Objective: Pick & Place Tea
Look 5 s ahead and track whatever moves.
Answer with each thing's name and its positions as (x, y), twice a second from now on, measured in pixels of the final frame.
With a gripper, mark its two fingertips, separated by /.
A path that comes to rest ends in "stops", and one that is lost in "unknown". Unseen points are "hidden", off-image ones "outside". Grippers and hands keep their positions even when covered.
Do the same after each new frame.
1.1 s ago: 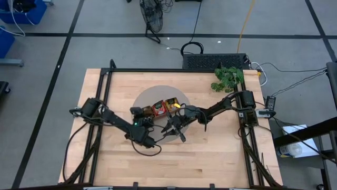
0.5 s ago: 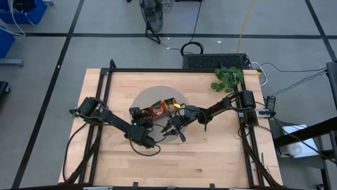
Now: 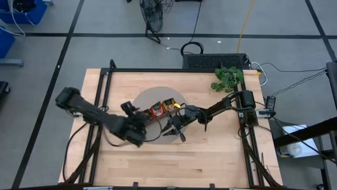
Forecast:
robot's left gripper: (139, 108)/(143, 116) (127, 103)/(132, 111) (133, 114)/(133, 123) (129, 112)/(128, 121) stops
robot's right gripper: (162, 135)/(160, 133) (176, 121)/(175, 118) (196, 107)/(196, 104) (204, 105)/(204, 102) (208, 107)/(209, 105) (210, 112)/(209, 110) stops

